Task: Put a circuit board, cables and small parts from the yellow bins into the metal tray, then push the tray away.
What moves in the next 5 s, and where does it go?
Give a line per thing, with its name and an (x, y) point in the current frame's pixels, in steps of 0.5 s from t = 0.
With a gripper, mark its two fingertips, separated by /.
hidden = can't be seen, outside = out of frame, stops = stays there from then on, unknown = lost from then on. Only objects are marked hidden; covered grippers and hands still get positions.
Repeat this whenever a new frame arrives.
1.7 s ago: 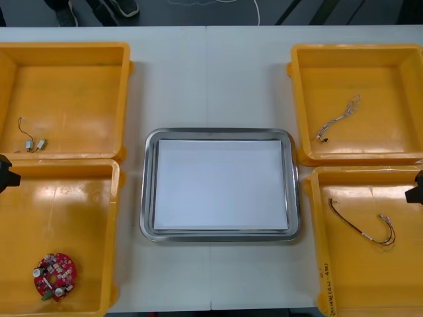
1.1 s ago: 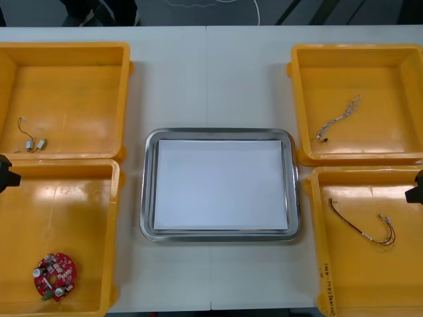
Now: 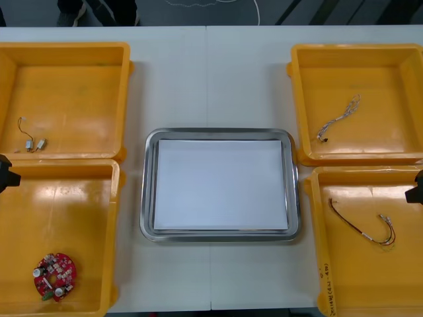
robot's left gripper: (21, 181)/outside (21, 181)/outside (21, 181)/outside (21, 181)/outside (24, 187)/outside (24, 211)/outside (13, 247)/outside (30, 263)/(8, 257) (39, 269)/(22, 258) (44, 268)/(26, 257) (45, 268)/(27, 259)
robot's right gripper: (403, 200)/outside (403, 200)/outside (403, 200)/outside (403, 200)/outside (405, 210)/outside (404, 207)/outside (372, 210)/(390, 196) (365, 217)/(380, 202) (363, 228)/(376, 212) (358, 237)/(371, 221) (356, 246)/(368, 230)

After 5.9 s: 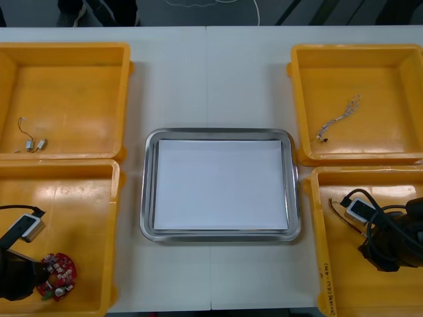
round red circuit board: (55, 277) (55, 277) (55, 275) (55, 267) (53, 257) (52, 246) (51, 236) (50, 228) stops
red, black and yellow cable: (367, 228) (367, 227) (366, 225) (368, 222) (372, 211) (364, 202) (355, 192) (346, 184) (336, 180) stops
robot's left gripper: (49, 274)/(31, 265) (53, 276)/(35, 267) (50, 275)/(37, 268) (46, 274)/(40, 271) (40, 258)/(33, 256) (34, 232)/(27, 229) (39, 233)/(32, 231) (44, 236)/(26, 228) (35, 233)/(16, 224) (48, 240)/(31, 230) (51, 244)/(33, 235)
robot's right gripper: (357, 250)/(367, 236) (362, 239)/(363, 238) (356, 241)/(357, 240) (368, 237)/(368, 236) (370, 229)/(371, 228) (367, 208)/(369, 208) (353, 193)/(355, 193) (338, 193)/(339, 193) (327, 188)/(328, 188) stops

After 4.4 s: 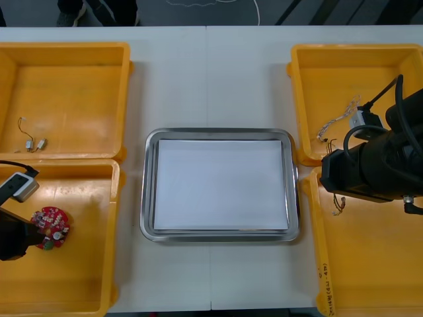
round red circuit board: (49, 228) (49, 228) (49, 228) (49, 228) (49, 228) (49, 228) (51, 230) (52, 229) (45, 222) (24, 208) (21, 190)
robot's left gripper: (45, 237)/(26, 227) (52, 243)/(34, 234) (54, 246)/(36, 236) (57, 253)/(39, 243) (61, 252)/(44, 242) (62, 251)/(46, 242) (61, 250)/(49, 244) (56, 248)/(54, 246) (49, 243)/(47, 242) (31, 232)/(29, 231) (22, 212)/(19, 211)

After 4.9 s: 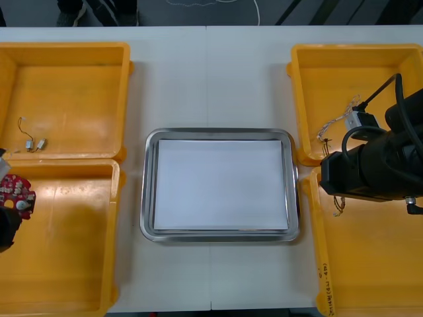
round red circuit board: (11, 199) (64, 157) (112, 153) (153, 155) (166, 170) (174, 186) hidden hidden hidden hidden hidden
robot's left gripper: (20, 223)/(17, 222) (71, 183)/(69, 183) (126, 171)/(123, 171) (159, 179)/(156, 178) (172, 194)/(169, 194) (179, 212)/(177, 211) (183, 222)/(181, 221) (183, 225)/(181, 224) (182, 225)/(180, 224) (183, 225)/(178, 223) (193, 225)/(174, 218)

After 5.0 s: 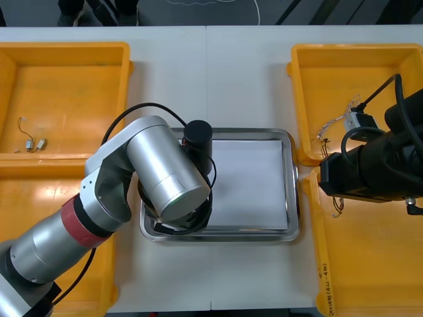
red, black and yellow cable: (333, 180) (332, 180) (310, 178) (288, 175) (266, 173) hidden hidden hidden hidden (244, 206) (244, 206)
robot's left gripper: (193, 225)/(174, 218) (200, 199)/(177, 192) (139, 158)/(114, 157) (69, 142)/(44, 139) (41, 145)/(16, 144) (22, 151)/outside (20, 144)/outside (23, 128)/(0, 128) (26, 129)/(4, 129) (37, 128)/(16, 129) (41, 132)/(21, 133)
robot's right gripper: (325, 189)/(326, 189) (324, 189)/(325, 190) (320, 195)/(321, 195) (300, 189)/(301, 189) (270, 186)/(271, 185) (254, 198)/(254, 196) (256, 211)/(257, 210) (252, 213)/(252, 212) (249, 215)/(250, 210) (248, 219)/(250, 198) (252, 212)/(255, 190)

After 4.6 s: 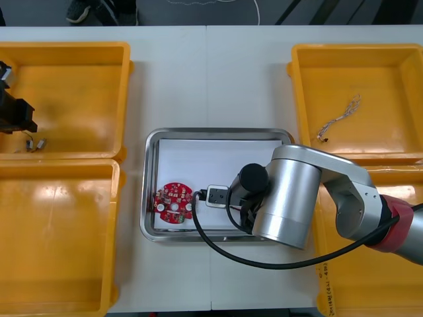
small silver part with wire: (27, 139) (27, 139) (27, 139) (27, 139) (25, 135) (22, 132) (8, 118) (23, 111) (59, 115) (110, 124) (152, 134)
robot's left gripper: (39, 129)/(18, 130) (43, 133)/(22, 134) (45, 134)/(25, 135) (44, 141)/(24, 142) (35, 142)/(31, 142) (35, 141)/(31, 141) (20, 119)/(16, 119) (22, 116)/(17, 116) (63, 104)/(58, 105) (125, 126)/(120, 126) (164, 138)/(159, 139)
robot's right gripper: (248, 218)/(250, 196) (251, 208)/(255, 186) (293, 156)/(304, 135) (343, 109)/(362, 95) (374, 102)/(398, 97) (358, 94)/(381, 97) (350, 96)/(369, 106) (343, 97)/(358, 112) (335, 106)/(348, 121) (329, 110)/(340, 126) (324, 109)/(335, 123)

